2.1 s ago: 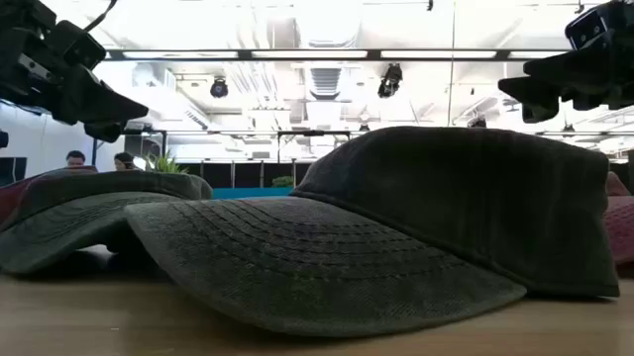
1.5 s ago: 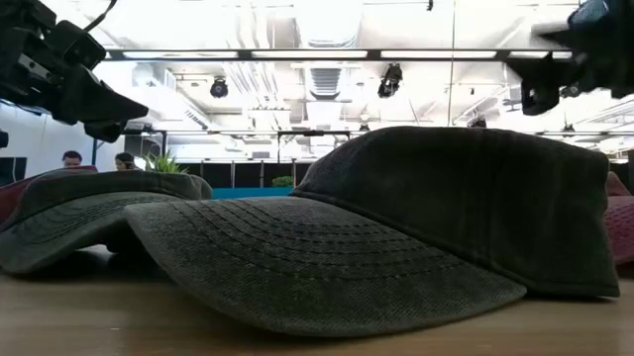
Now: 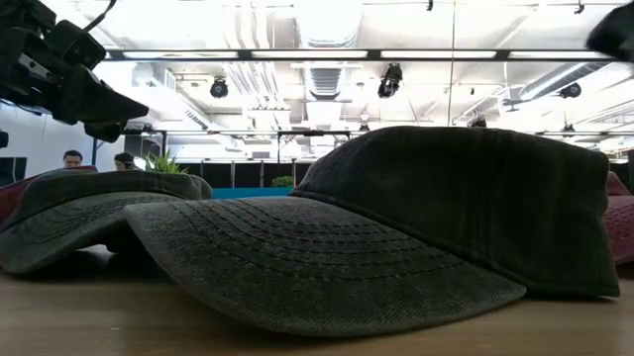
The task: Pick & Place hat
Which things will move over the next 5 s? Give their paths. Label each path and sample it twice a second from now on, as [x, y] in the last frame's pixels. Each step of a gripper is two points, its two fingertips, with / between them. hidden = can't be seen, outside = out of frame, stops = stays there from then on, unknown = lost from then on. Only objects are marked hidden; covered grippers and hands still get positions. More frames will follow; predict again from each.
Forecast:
maroon baseball cap: [604, 218] [604, 218] [604, 218] [607, 210] [614, 193] [575, 133] [564, 64] [621, 164] [616, 164] [601, 142] [505, 79]
robot's left gripper: [143, 121]/[143, 121] [143, 121]/[143, 121] [143, 121]/[143, 121] [143, 121]/[143, 121] [143, 120]/[143, 120] [143, 120]/[143, 120] [143, 120]/[143, 120] [143, 120]/[143, 120] [151, 99]/[151, 99] [165, 31]/[165, 31] [224, 37]/[224, 37]
robot's right gripper: outside outside outside outside/[616, 184] [557, 209]/[543, 172] [581, 87]/[580, 86] outside outside outside outside [555, 20]/[556, 21]

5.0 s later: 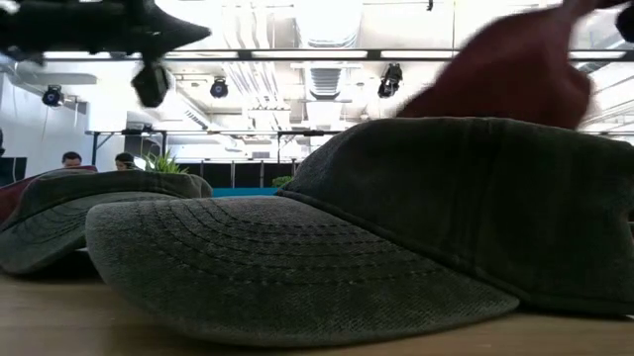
maroon baseball cap: [505, 79] [414, 21] [409, 20] [411, 24] [406, 37] [395, 27] [385, 16] [371, 8] [361, 2] [341, 16] [341, 29]
robot's left gripper: [224, 37]/[224, 37] [294, 29]/[294, 28] [369, 16]/[369, 16] [432, 26]/[432, 26] [396, 67]/[396, 67] [327, 50]/[327, 50] [286, 113]/[286, 113] [364, 74]/[364, 74] [375, 25]/[375, 25] [357, 39]/[357, 39] [272, 84]/[272, 84]
robot's right gripper: [555, 20]/[556, 21] outside outside outside outside outside outside outside outside outside outside

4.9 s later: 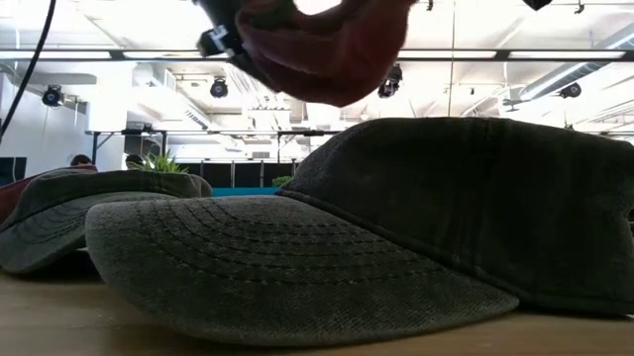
maroon baseball cap: [327, 35] [396, 5] [388, 5] [380, 5] [350, 26] [306, 61] [261, 97] [276, 85] [305, 63] [335, 40] [339, 59]
robot's left gripper: [276, 90]/[276, 90] outside [250, 56]/[250, 56] [306, 21]/[312, 16] outside outside [296, 53]/[302, 52] outside outside outside outside

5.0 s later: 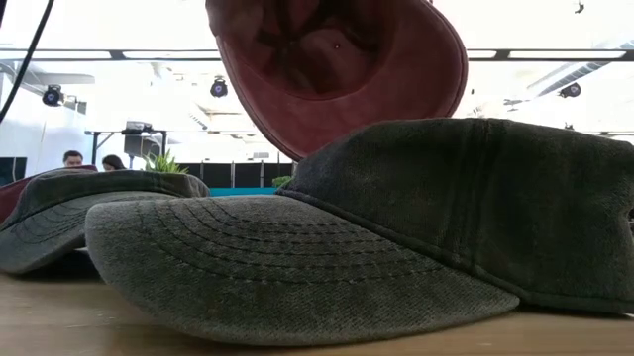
maroon baseball cap: [339, 59] [357, 57] [367, 35] [361, 32] [374, 5] [314, 30] [352, 32] [342, 42] [371, 42] [349, 42] [388, 39]

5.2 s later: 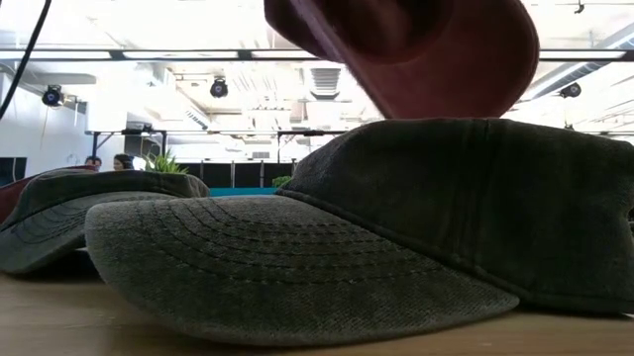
maroon baseball cap: [404, 38] [510, 69] [566, 55] [596, 51] [588, 93] [597, 108] [604, 110] [611, 113] [609, 114] [589, 103] [569, 93]
dark gray baseball cap: [378, 233] [378, 233] [378, 233] [378, 235] [378, 237] [378, 237] [376, 238] [375, 238] [365, 242] [357, 243] [350, 243]
robot's left gripper: outside outside outside [425, 15]/[440, 4] [454, 46]/[472, 33] [518, 70]/[542, 50] outside [590, 61]/[594, 8] [435, 125]/[418, 99] [401, 58]/[384, 33] [452, 51]/[448, 34]
robot's right gripper: outside outside outside [575, 6]/[573, 8] [537, 45]/[509, 75] outside outside outside outside outside outside

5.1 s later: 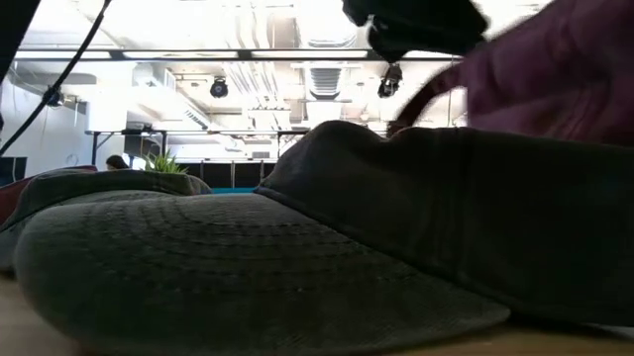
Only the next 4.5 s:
maroon baseball cap: [565, 91] [547, 84] [545, 84] [541, 80] [534, 73] [504, 63] [474, 56] [499, 75] [528, 99] [576, 89]
dark gray baseball cap: [349, 243] [348, 243] [348, 243] [352, 243] [358, 243] stops
robot's left gripper: [482, 35]/[480, 14] outside [395, 74]/[388, 58] outside outside outside [413, 153]/[408, 150] [394, 167]/[391, 164] [317, 121]/[310, 115] [491, 133]/[494, 125]
robot's right gripper: outside outside outside outside outside outside/[632, 52] [532, 26]/[531, 26] outside outside outside

